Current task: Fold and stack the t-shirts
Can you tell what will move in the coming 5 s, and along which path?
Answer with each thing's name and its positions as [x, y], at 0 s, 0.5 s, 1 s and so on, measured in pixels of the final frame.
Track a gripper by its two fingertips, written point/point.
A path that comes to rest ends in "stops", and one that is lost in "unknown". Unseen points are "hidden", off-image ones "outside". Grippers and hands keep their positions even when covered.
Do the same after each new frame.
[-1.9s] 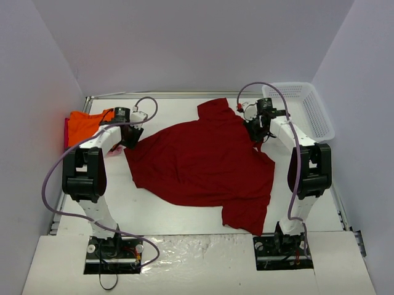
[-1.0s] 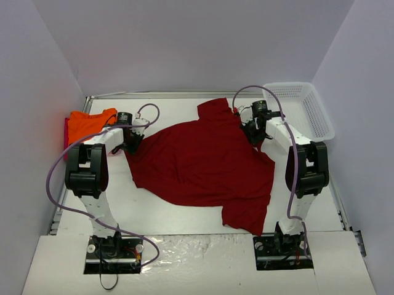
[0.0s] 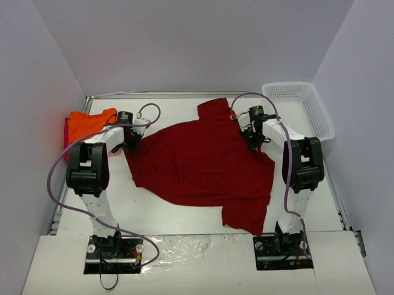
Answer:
left gripper: [130, 152]/[132, 153] [127, 146]/[130, 147] [127, 142]/[129, 143] [130, 141]/[132, 142] [133, 139]/[136, 140] [129, 133]/[133, 134] [127, 134]/[133, 135] [127, 143]/[138, 145] [131, 147]/[142, 149] [133, 146]/[141, 147] [135, 140]/[142, 141]
right gripper: [252, 149]/[256, 150] [252, 149]/[256, 150] [252, 151]/[255, 151] [251, 152]/[254, 152] [251, 151]/[254, 151] [251, 150]/[255, 150] [249, 142]/[256, 143] [244, 127]/[252, 129] [237, 124]/[244, 125] stops

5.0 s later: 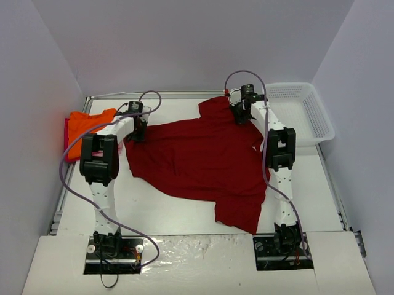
dark red t-shirt: [206, 159] [206, 151] [206, 147] stops
left gripper: [135, 141]/[142, 142] [142, 126]/[148, 128] [142, 114]/[149, 115] [137, 103]/[145, 104] [133, 108]/[143, 109] [135, 144]/[144, 141] [134, 150]/[142, 150] [133, 146]/[140, 147] [136, 146]/[139, 147] [136, 145]/[139, 147] [130, 140]/[134, 142]
right gripper: [238, 124]/[243, 124] [242, 119]/[247, 119] [242, 114]/[248, 114] [241, 108]/[248, 109] [242, 107]/[250, 107] [247, 133]/[256, 134] [249, 146]/[258, 146] [250, 148]/[259, 147] stops

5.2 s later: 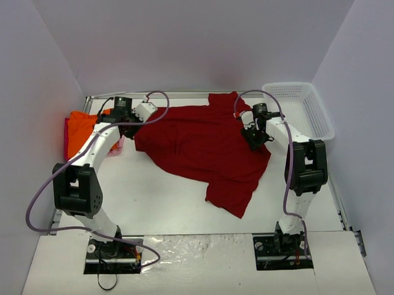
left gripper: [128, 138]/[132, 140] [125, 149]/[132, 152] [129, 150]/[136, 154] [132, 143]/[139, 146] [132, 143]/[138, 146] [134, 147]/[138, 149] [134, 145]/[136, 146] [126, 149]/[129, 150] [122, 169]/[124, 170] [121, 183]/[124, 184] [124, 184]/[126, 185]
right gripper: [251, 149]/[259, 148] [252, 147]/[261, 146] [253, 149]/[262, 148] [252, 152]/[261, 151] [252, 153]/[261, 151] [253, 155]/[262, 153] [253, 155]/[262, 153] [256, 155]/[265, 152] [262, 159]/[270, 156] [261, 174]/[268, 170] [259, 182]/[266, 177]

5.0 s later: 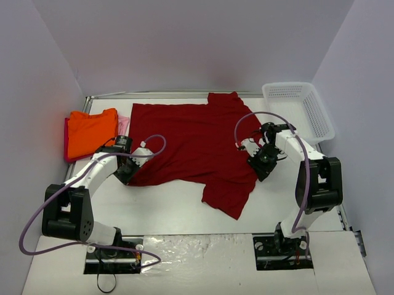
dark red t-shirt: [199, 147] [199, 147] [200, 147] [202, 148] [205, 150] [206, 152] [206, 152] [206, 153] [205, 153] [205, 151] [204, 147]
left gripper: [124, 184]/[126, 185] [124, 183]/[126, 184] [124, 183]/[126, 184] [124, 182]/[126, 183] [124, 182]/[126, 184] [123, 183]/[127, 184] [121, 183]/[128, 185] [129, 165]/[136, 168] [137, 147]/[145, 151] [142, 137]/[149, 141] [143, 132]/[149, 135]
right gripper: [260, 181]/[267, 177] [251, 188]/[257, 183] [253, 185]/[257, 183] [260, 184]/[263, 183] [266, 185]/[269, 184] [268, 188]/[272, 185] [268, 191]/[274, 187] [262, 172]/[268, 168] [255, 152]/[262, 150] [253, 141]/[259, 140] [253, 138]/[259, 136]

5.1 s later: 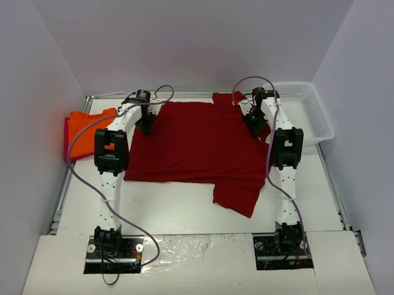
dark red t-shirt: [204, 146] [205, 135] stops
left gripper: [143, 131]/[149, 134] [146, 124]/[152, 126] [141, 119]/[149, 122] [135, 132]/[145, 132] [135, 176]/[147, 168] [135, 176]/[146, 169] [134, 176]/[144, 170] [133, 172]/[138, 170] [132, 170]/[135, 172] stops
right gripper: [253, 137]/[259, 136] [251, 123]/[257, 122] [250, 121]/[257, 120] [253, 132]/[261, 131] [259, 160]/[267, 157] [260, 162]/[268, 160] [259, 164]/[267, 162] [259, 165]/[267, 163] [257, 174]/[266, 171] [256, 189]/[265, 186] [255, 200]/[262, 195]

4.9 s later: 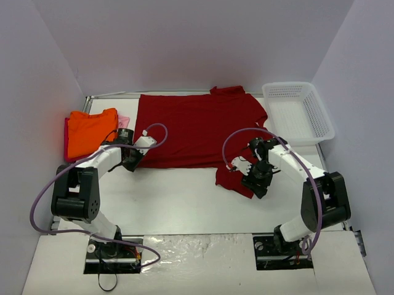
dark red t-shirt: [206, 135] [206, 135] [206, 135] [206, 135] [205, 136] [204, 141] [203, 144] [202, 142] [202, 140] stops
left gripper: [130, 171]/[133, 172] [132, 171]/[134, 173] [132, 172]/[135, 173] [133, 172]/[135, 174] [130, 170]/[132, 172] [125, 176]/[127, 177] [121, 183]/[123, 184] [119, 183]/[121, 185] [119, 180]/[122, 181] [121, 171]/[123, 172] [124, 160]/[127, 161]
right gripper: [258, 199]/[265, 194] [249, 201]/[255, 197] [248, 200]/[253, 197] [250, 197]/[254, 196] [250, 195]/[253, 193] [254, 197]/[257, 196] [260, 196]/[263, 195] [268, 176]/[271, 175] [266, 154]/[269, 153] [258, 140]/[261, 139] [253, 131]/[256, 130]

